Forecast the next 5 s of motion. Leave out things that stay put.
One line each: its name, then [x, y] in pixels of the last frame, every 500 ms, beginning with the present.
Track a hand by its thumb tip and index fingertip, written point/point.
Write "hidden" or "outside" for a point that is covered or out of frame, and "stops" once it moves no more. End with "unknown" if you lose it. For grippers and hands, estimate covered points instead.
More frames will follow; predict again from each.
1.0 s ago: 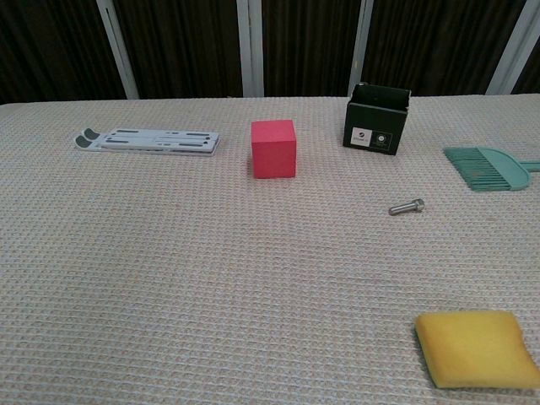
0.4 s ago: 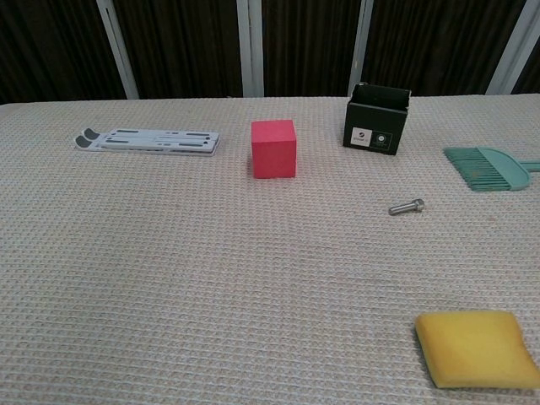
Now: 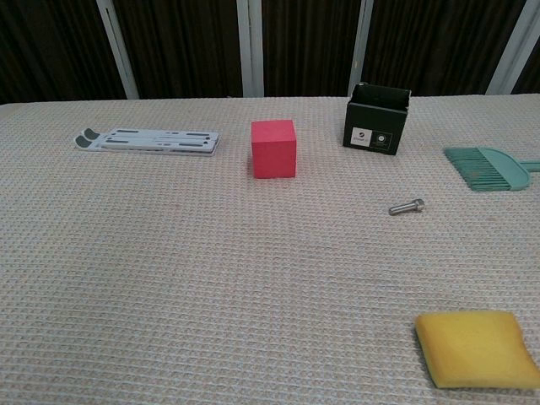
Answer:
robot hand: outside outside [495, 175]/[462, 135] [436, 188]/[421, 169] [420, 200]/[408, 185] [411, 209]/[401, 195] [407, 209]/[401, 197] [400, 213]/[396, 202] [396, 214]/[393, 205] stops

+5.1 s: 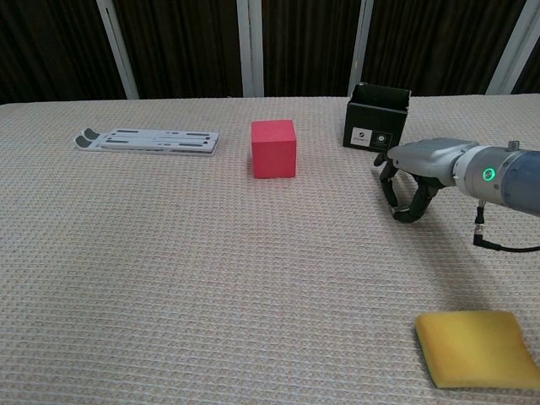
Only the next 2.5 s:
silver metal bolt: [408, 209] [396, 201] stops
robot hand: [394, 216]/[395, 207] [389, 206]/[389, 196] [392, 200]/[393, 190] [396, 200]/[398, 191] [407, 211]/[380, 169] [478, 139]/[451, 65]

